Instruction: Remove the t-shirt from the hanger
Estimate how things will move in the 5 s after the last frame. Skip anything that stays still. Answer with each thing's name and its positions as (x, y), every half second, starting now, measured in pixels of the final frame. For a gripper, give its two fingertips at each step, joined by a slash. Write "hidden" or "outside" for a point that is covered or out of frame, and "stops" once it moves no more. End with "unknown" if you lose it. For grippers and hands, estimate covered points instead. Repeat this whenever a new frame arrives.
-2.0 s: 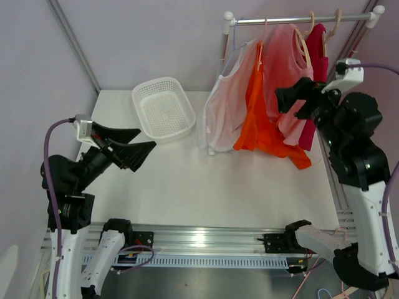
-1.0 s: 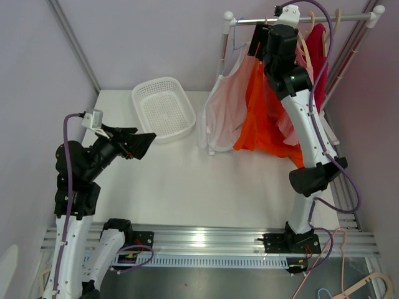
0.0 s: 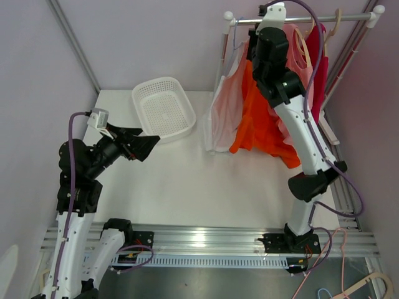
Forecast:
orange t-shirt: (259, 125) (265, 147) (259, 157) (254, 159) (254, 167) (256, 174) (237, 170) (198, 162) (159, 155) (146, 128) (161, 88)
pink t-shirt: (284, 86) (281, 86) (281, 86) (281, 86) (281, 86) (281, 86) (280, 86) (279, 87) (278, 88) (278, 90) (278, 93)
pink wire hanger: hidden (294, 119) (283, 130) (277, 130) (280, 129) (281, 128) (260, 127) (269, 116) (278, 105) (276, 82) (268, 54)
robot's left gripper: (143, 129)/(159, 136) (176, 151)/(186, 175) (212, 171)/(217, 201) (224, 174)/(228, 192) (222, 234)/(222, 234) (227, 254)/(227, 254) (227, 179)/(227, 179) (211, 113)/(211, 113) (152, 79)/(152, 79) (120, 25)/(120, 25) outside
robot's right gripper: (259, 40)/(259, 40) (293, 93)/(293, 93) (275, 99)/(275, 99) (267, 98)/(267, 98) (291, 92)/(291, 92) (295, 88)/(295, 88) (257, 94)/(257, 94) (243, 121)/(243, 121) (288, 87)/(288, 87) (279, 66)/(279, 66) (268, 32)/(268, 32)

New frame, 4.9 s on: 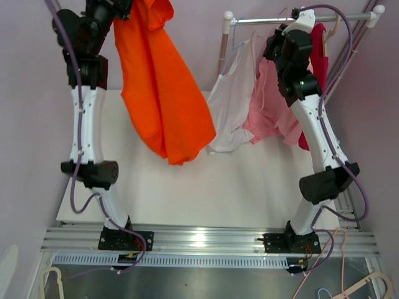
orange t-shirt: (162, 89) (156, 84) (167, 110) (172, 113) (167, 111) (167, 111) (166, 111) (164, 110) stops
pink t-shirt: (278, 93) (278, 93) (278, 93) (276, 95) (278, 93) (279, 91) (276, 92) (276, 96) (271, 111) (269, 119) (265, 141)
crimson t-shirt: (312, 86) (312, 86) (312, 86) (312, 86) (310, 89) (309, 90) (305, 93) (302, 95) (299, 94) stops
pink wire hanger: (268, 56) (269, 48) (265, 51) (265, 56) (265, 60) (263, 62) (257, 62) (257, 60) (260, 60) (259, 61) (256, 61)
light wooden hanger: (304, 50) hidden hidden (304, 50) (304, 50) (304, 50) (300, 51) (303, 59) (299, 82) (296, 90) (288, 102)
robot's left gripper: outside (137, 14)/(137, 14) (166, 94)/(166, 94) (161, 112)/(175, 99) (159, 75)/(180, 68) (174, 84)/(198, 84) (175, 83)/(198, 83) (200, 83)/(224, 96) (259, 157)/(270, 184) (266, 159)/(266, 159) (264, 224)/(264, 224)
robot's right gripper: (269, 40)/(269, 40) (277, 23)/(277, 23) (264, 32)/(264, 32) (251, 49)/(269, 52) (293, 28)/(314, 33) (291, 43)/(309, 48) (297, 46)/(298, 47) (298, 43)/(301, 43) (291, 89)/(292, 90) (295, 89)/(297, 90) (292, 82)/(294, 83)

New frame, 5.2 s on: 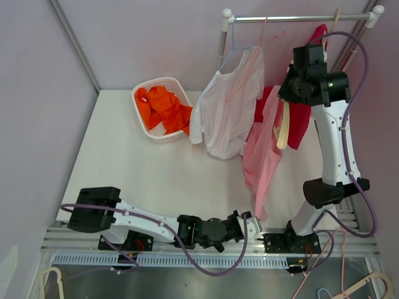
pink t-shirt: (262, 153) (256, 156) (223, 124) (165, 123) (158, 90) (168, 103) (168, 110) stops
crimson t-shirt: (296, 93) (295, 93) (293, 97) (290, 101) (290, 101) (290, 101) (292, 100) (295, 95) stops
light wooden hanger: (284, 109) (291, 137) (291, 91) (294, 60) (288, 54) (283, 60) (289, 60) (283, 61) (283, 61) (285, 61) (281, 61)
robot's left gripper: (260, 218)/(260, 218) (244, 151)/(244, 151) (190, 71)/(190, 71) (158, 33)/(158, 33) outside (154, 77)/(159, 74) (159, 123)/(176, 112) (164, 108)/(185, 100) (167, 103)/(189, 98) (168, 99)/(191, 95) (166, 100)/(189, 96)
robot's right gripper: (281, 96)/(283, 96) (289, 119)/(291, 120) (292, 69)/(294, 70) (298, 39)/(300, 40) (289, 36)/(291, 37) (276, 44)/(289, 48) (310, 39)/(333, 48) (317, 51)/(335, 59) (321, 45)/(333, 49) (327, 44)/(327, 44) (319, 42)/(329, 47)

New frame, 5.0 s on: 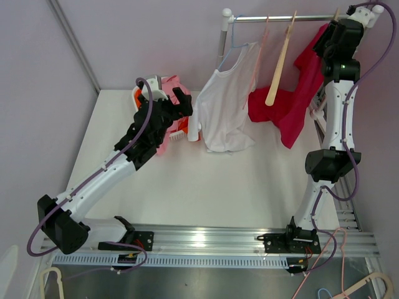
crimson t-shirt: (294, 94) (293, 94) (286, 98) (279, 113) (277, 141) (282, 134) (274, 149) (270, 153) (262, 157) (249, 155) (229, 149)
beige plastic hanger: (325, 49) (328, 49) hidden (308, 84) hidden (317, 112) (309, 120) (303, 128) (298, 141) (297, 152) (287, 155)
robot's left gripper: (166, 100)/(189, 96) (167, 99)/(190, 95) (175, 100)/(199, 99) (223, 128)/(243, 146) (259, 164)/(272, 190) (280, 170)/(280, 170) (253, 208)/(253, 208) (257, 186)/(257, 186) (236, 175)/(236, 175) (211, 162)/(211, 162) (176, 142)/(176, 142)
robot's right gripper: (320, 42)/(329, 46) (321, 48)/(321, 48) (309, 44)/(309, 44) (314, 84)/(315, 84) (311, 110)/(311, 110) (316, 103)/(316, 104) (313, 107)/(313, 107) (300, 110)/(300, 110) (295, 126)/(295, 126) (304, 140)/(304, 140) (273, 142)/(273, 142)

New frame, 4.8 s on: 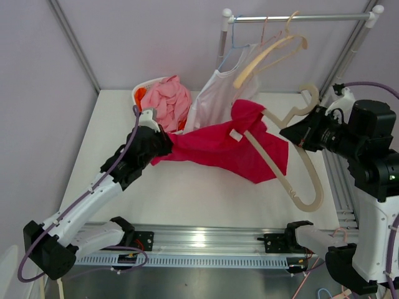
crimson t-shirt: (231, 145) (224, 157) (211, 160) (209, 162) (192, 141) (170, 140) (140, 173) (166, 101) (153, 99) (149, 107) (153, 118)
light wooden hanger: (274, 54) (281, 60) (281, 61) (282, 61) (282, 61) (281, 61) (279, 60) (282, 60) stops
beige plastic hanger: (289, 149) (282, 165) (279, 168) (282, 171) (293, 139) (303, 107) (308, 76) (307, 57) (307, 46) (306, 39) (307, 42)
robot's left gripper: (173, 139)/(173, 139) (176, 142)/(176, 142) (150, 133)/(150, 133) (170, 130)/(170, 130) (186, 85)/(186, 85) (150, 98)/(150, 98) (122, 87)/(122, 87) (148, 17)/(148, 17) outside (135, 40)/(135, 40) (158, 50)/(158, 50)
robot's right gripper: (283, 131)/(283, 131) (270, 151)/(270, 151) (269, 165)/(269, 165) (278, 159)/(278, 159) (297, 135)/(298, 135) (308, 97)/(308, 97) (314, 68)/(315, 68) (309, 49)/(309, 49) (311, 30)/(312, 30) (307, 27)/(307, 27) (307, 34)/(307, 34)

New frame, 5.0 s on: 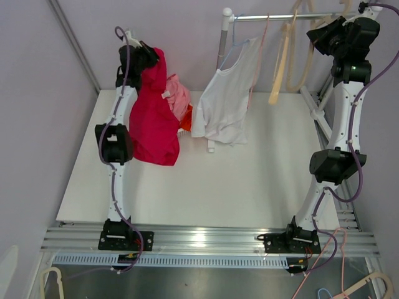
crimson t-shirt: (153, 118) (154, 122) (154, 126) stops
beige plastic hanger: (307, 42) (305, 50) (303, 58) (302, 61) (301, 60) (302, 60) (299, 60) stops
robot's left gripper: (161, 52)/(161, 52) (171, 73)/(171, 73) (164, 100)/(176, 89) (157, 78)/(171, 67) (148, 53)/(166, 43) (131, 127)/(145, 112) (138, 156)/(143, 138) (135, 151)/(136, 139) (134, 160)/(136, 143) (133, 156)/(136, 139) (129, 158)/(133, 143)
robot's right gripper: (308, 34)/(308, 34) (302, 44)/(303, 44) (298, 50)/(300, 51) (296, 58)/(306, 65) (308, 56)/(323, 65) (318, 73)/(337, 83) (317, 81)/(337, 90) (314, 86)/(334, 94) (312, 87)/(331, 95) (312, 87)/(331, 95) (309, 87)/(328, 94)

